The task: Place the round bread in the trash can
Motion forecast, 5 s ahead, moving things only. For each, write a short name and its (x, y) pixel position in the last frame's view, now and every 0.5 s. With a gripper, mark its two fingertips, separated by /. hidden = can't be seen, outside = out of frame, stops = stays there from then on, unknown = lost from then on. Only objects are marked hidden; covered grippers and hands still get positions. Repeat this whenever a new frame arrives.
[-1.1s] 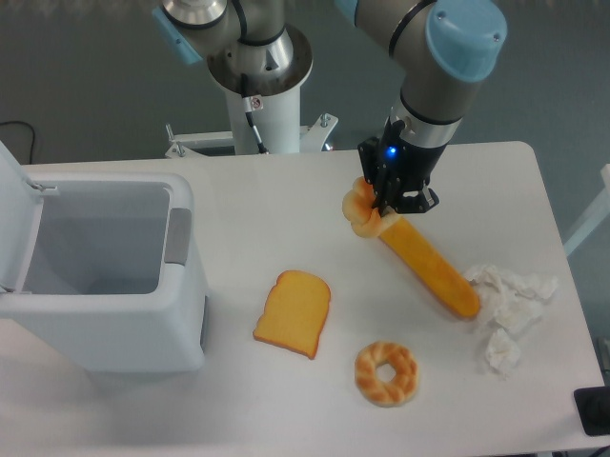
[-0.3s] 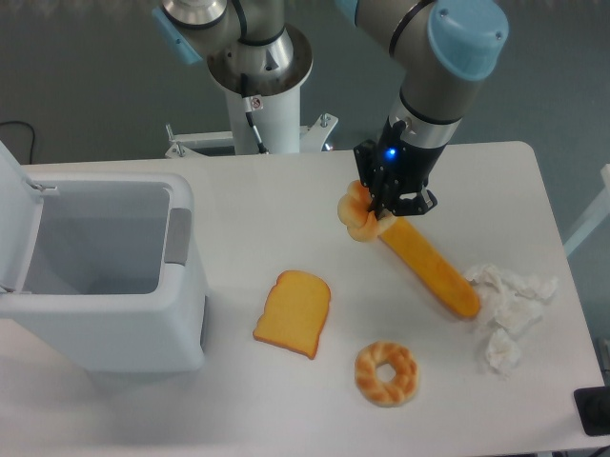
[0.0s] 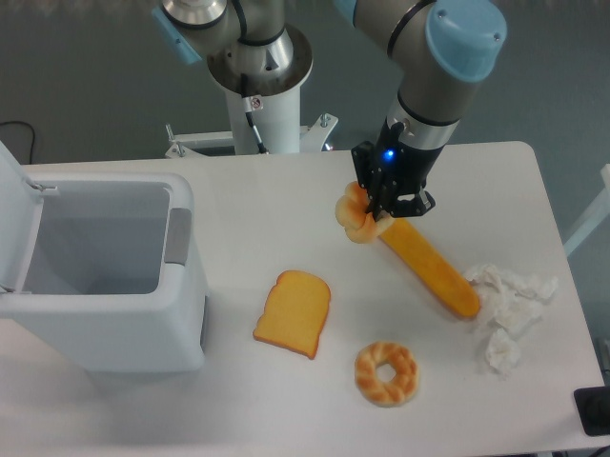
round knotted bread roll: (361, 213) (345, 218) (301, 218) (272, 211) (241, 203) (205, 198) (159, 198) (116, 200) (91, 210) (82, 219) (80, 228)
gripper: (364, 226)/(364, 226) (350, 232)/(350, 232) (301, 233)/(301, 233) (277, 230)/(277, 230) (245, 217)/(245, 217) (210, 217)/(210, 217) (160, 218)/(160, 218) (119, 220)/(119, 220) (89, 232)/(89, 232) (78, 238)/(78, 238) (80, 250)/(80, 250)

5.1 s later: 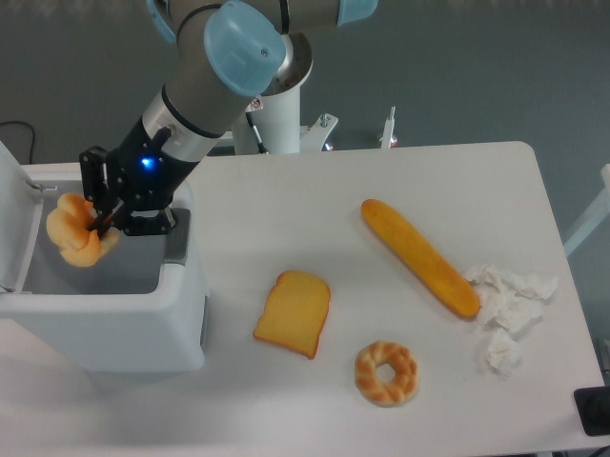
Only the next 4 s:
round knotted bread roll: (80, 230) (81, 233) (82, 235) (107, 278) stops
gripper: (81, 250)/(81, 250) (84, 255)/(81, 252) (93, 263)/(73, 245) (99, 269)/(70, 244) (102, 265)/(68, 236) (125, 250)/(88, 220) (187, 246)/(135, 209) (222, 254)/(158, 208) (287, 247)/(227, 213)

